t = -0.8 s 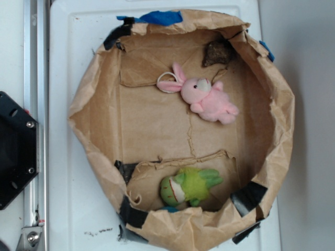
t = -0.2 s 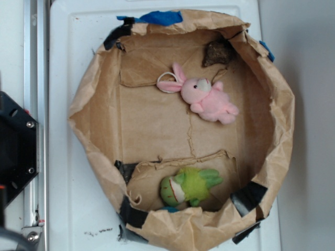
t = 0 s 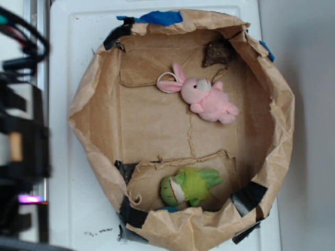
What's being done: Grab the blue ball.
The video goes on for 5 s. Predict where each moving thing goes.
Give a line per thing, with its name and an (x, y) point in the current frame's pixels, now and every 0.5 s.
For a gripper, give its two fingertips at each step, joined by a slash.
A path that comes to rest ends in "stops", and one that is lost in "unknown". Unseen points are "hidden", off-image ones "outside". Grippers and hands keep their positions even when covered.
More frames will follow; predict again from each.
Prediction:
robot's right gripper: (40, 127)/(40, 212) (127, 117)/(136, 191) (152, 102)/(193, 164) (151, 102)/(192, 164) (150, 122)/(207, 164) (143, 135)/(194, 163) (148, 137)/(196, 163) (148, 137)/(196, 163) (155, 143)/(200, 166) (145, 175)/(188, 200) (129, 188)/(172, 213)

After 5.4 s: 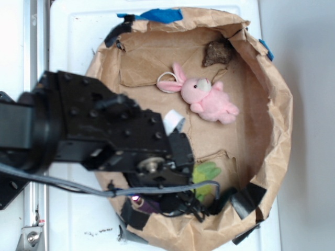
blue ball: hidden hidden (175, 219) (176, 219) (177, 219) (177, 220) (166, 218) (157, 209) (158, 179) (166, 132) (170, 89)
robot's right gripper: (140, 195)/(184, 217) (144, 201)/(189, 222) (148, 183)/(194, 201) (155, 175)/(203, 191) (158, 197)/(204, 213) (155, 214)/(201, 231) (150, 231)/(182, 241) (146, 232)/(167, 242) (155, 183)/(171, 194) (185, 104)/(196, 121) (188, 85)/(198, 105)

